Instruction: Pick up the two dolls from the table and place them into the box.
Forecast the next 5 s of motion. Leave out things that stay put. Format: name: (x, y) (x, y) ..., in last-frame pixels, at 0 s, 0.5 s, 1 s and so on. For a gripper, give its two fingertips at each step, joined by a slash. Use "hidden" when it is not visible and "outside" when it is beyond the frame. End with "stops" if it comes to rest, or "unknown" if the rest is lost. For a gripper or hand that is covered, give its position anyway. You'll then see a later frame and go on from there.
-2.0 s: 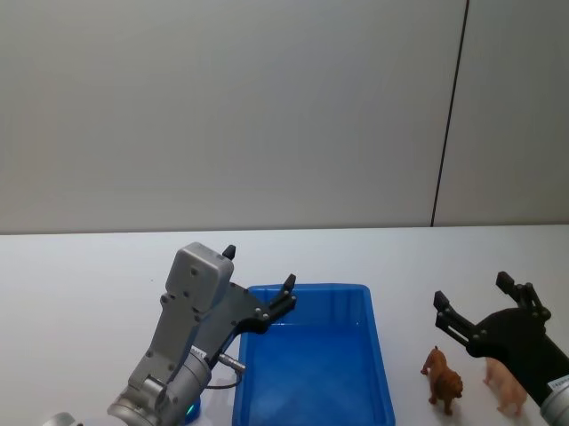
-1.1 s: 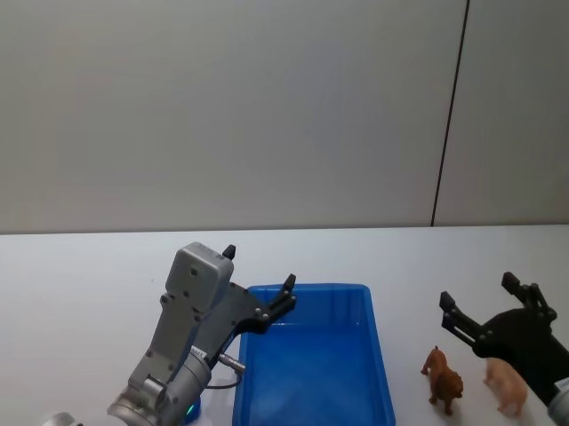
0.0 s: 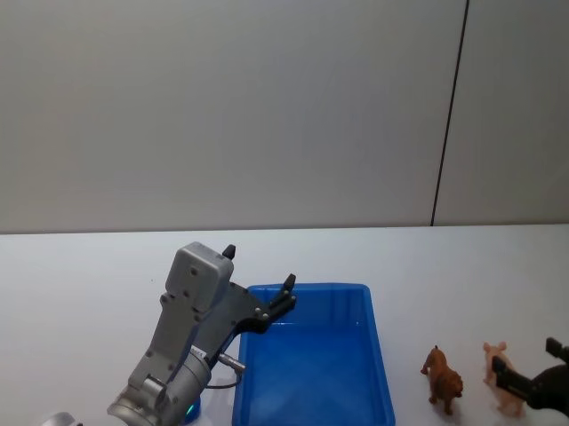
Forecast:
pink toy pig: (505, 379) (505, 379) (500, 373) (494, 336) (461, 289) (398, 305) (328, 361) (281, 387) stops
robot's right gripper: (496, 363)/(547, 346) (481, 385)/(525, 371) (485, 385)/(508, 379) (490, 356)/(509, 350) (458, 296)/(476, 288) (388, 287)/(404, 276) (336, 310)/(359, 292) (341, 311)/(382, 281) (388, 319)/(433, 292) (414, 363)/(458, 339) (424, 390)/(459, 372)

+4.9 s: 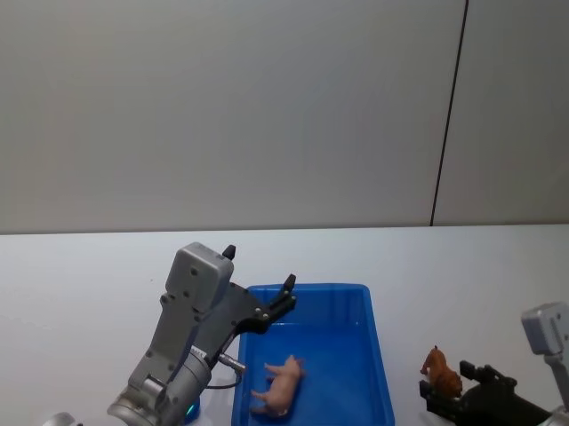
brown toy lion: (443, 380) (441, 374) (442, 341) (409, 298) (357, 355) (323, 397) (317, 404) stops
robot's left gripper: (231, 247)/(288, 276) (231, 247)/(288, 276) (231, 247)/(288, 276) (231, 247)/(288, 276) (231, 247)/(288, 276) (231, 247)/(288, 276) (231, 247)/(288, 276) (223, 248)/(280, 278) (170, 280)/(225, 311) (132, 333)/(187, 361) (135, 366)/(187, 394)
robot's right gripper: (422, 388)/(461, 368) (432, 384)/(452, 374) (437, 353)/(458, 344) (405, 305)/(426, 293) (349, 316)/(371, 300) (343, 330)/(384, 300) (397, 326)/(441, 297) (424, 325)/(468, 296) (431, 325)/(475, 296) stops

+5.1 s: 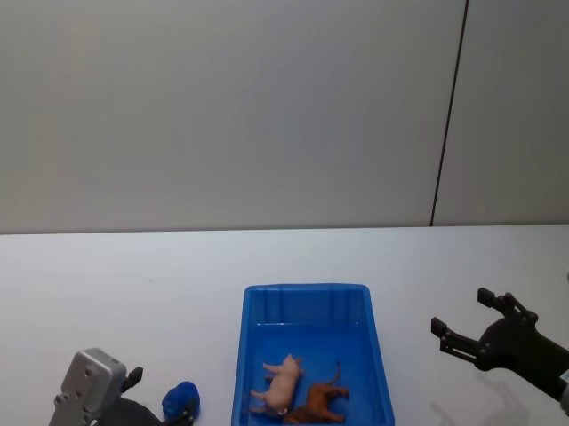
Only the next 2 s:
round blue toy: (181, 403) (181, 403) (179, 397) (195, 364) (226, 317)
robot's left gripper: (138, 370)/(189, 398) (154, 379)/(201, 406) (168, 382)/(196, 397) (169, 351)/(190, 362) (209, 298)/(226, 308)

